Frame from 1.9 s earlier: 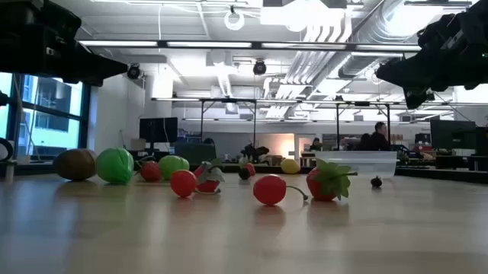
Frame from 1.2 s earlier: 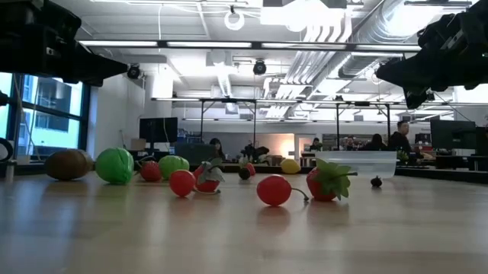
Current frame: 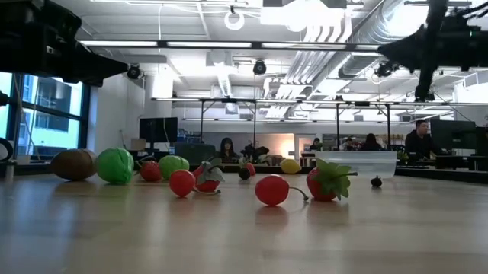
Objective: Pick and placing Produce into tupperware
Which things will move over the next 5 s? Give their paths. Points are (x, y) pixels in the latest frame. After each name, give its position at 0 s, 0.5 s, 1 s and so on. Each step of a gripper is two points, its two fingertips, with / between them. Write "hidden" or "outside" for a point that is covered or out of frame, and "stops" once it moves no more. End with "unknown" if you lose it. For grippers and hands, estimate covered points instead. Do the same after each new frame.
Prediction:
clear plastic container: (356, 164) (356, 164) (356, 164) (356, 164) (356, 164) (341, 164) (319, 164) (290, 164) (288, 165) stops
robot's right gripper: (376, 50)/(376, 50) (386, 30)/(386, 30) (367, 69)/(367, 69) (353, 138)/(353, 138) (335, 172)/(335, 172) (307, 168)/(307, 168) (283, 166)/(283, 166) (246, 155)/(246, 155) (264, 121)/(264, 121) (273, 95)/(273, 95) (279, 106)/(279, 106)

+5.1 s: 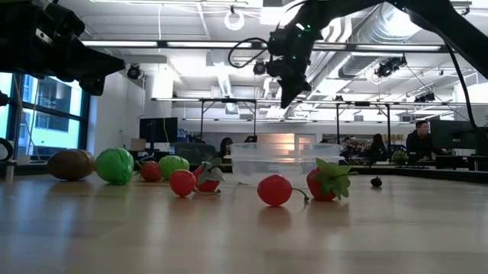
yellow lemon: hidden hidden hidden hidden hidden hidden hidden hidden hidden (262, 102) (260, 122)
robot's right gripper: (283, 108)/(283, 108) (280, 130)/(280, 130) (289, 156)/(292, 156) (285, 155)/(289, 156) (284, 162)/(287, 163) (288, 170)/(292, 169) (289, 169)/(294, 170) (281, 168)/(285, 170) (265, 135)/(269, 140) (256, 104)/(258, 112) (259, 134)/(260, 137)

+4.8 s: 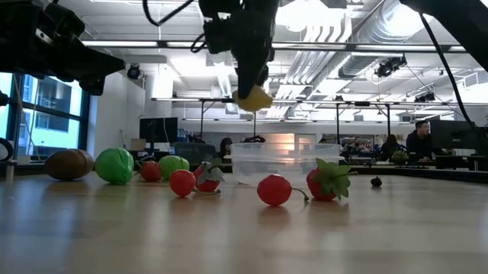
yellow lemon: (252, 98) (272, 158) (271, 158) (273, 164) (274, 169) stops
robot's right gripper: (245, 100)/(247, 107) (264, 162)/(265, 163) (263, 163)/(264, 164) (279, 155)/(279, 155) (313, 91)/(317, 92) (366, 141)/(371, 150) (378, 159)/(382, 160) (381, 191)/(386, 186) (375, 192)/(382, 189) (371, 191)/(377, 190) (372, 190)/(375, 190)

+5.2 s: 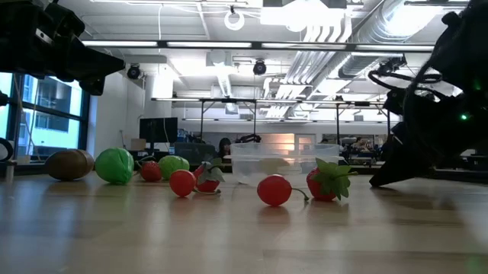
robot's right gripper: (371, 185)/(373, 185) (319, 94)/(320, 95) (293, 144)/(294, 144) (288, 169)/(288, 169) (289, 170)/(289, 169) (293, 86)/(293, 89) (346, 95)/(342, 102) (340, 154)/(331, 155) (321, 187)/(315, 183) (316, 197)/(310, 194) (316, 197)/(313, 195)

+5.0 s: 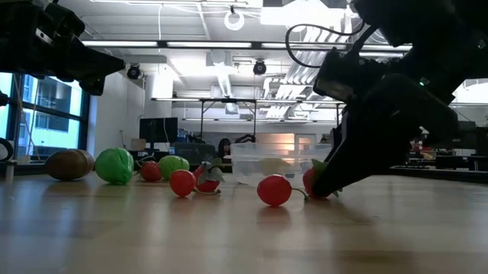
strawberry with green leaves: (323, 180) (308, 123) (287, 100) (275, 124) (272, 154) (273, 158) (276, 166) stops
robot's right gripper: (316, 197)/(313, 195) (300, 151)/(296, 153) (282, 93)/(282, 95) (275, 131)/(273, 134) (273, 166)/(271, 167) (273, 166)/(271, 167) (274, 165)/(272, 166) (300, 101)/(298, 106) (302, 38)/(294, 54) (258, 149)/(252, 147) (271, 182)/(262, 178)

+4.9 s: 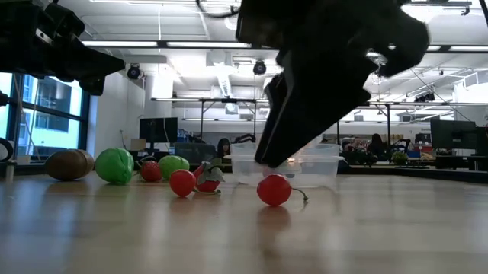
red cherry with stem: (274, 190) (270, 180) (266, 170) (262, 161) (281, 77) (303, 135) (304, 160) (301, 164) (303, 167) (304, 171) (304, 171)
robot's right gripper: (269, 167)/(261, 165) (275, 201)/(266, 195) (274, 200)/(268, 196) (267, 170)/(263, 169) (282, 82)/(281, 84) (306, 138)/(306, 138) (307, 164)/(307, 164) (303, 165)/(302, 164) (305, 162)/(304, 162) (275, 94)/(279, 95) (254, 102)/(260, 106)

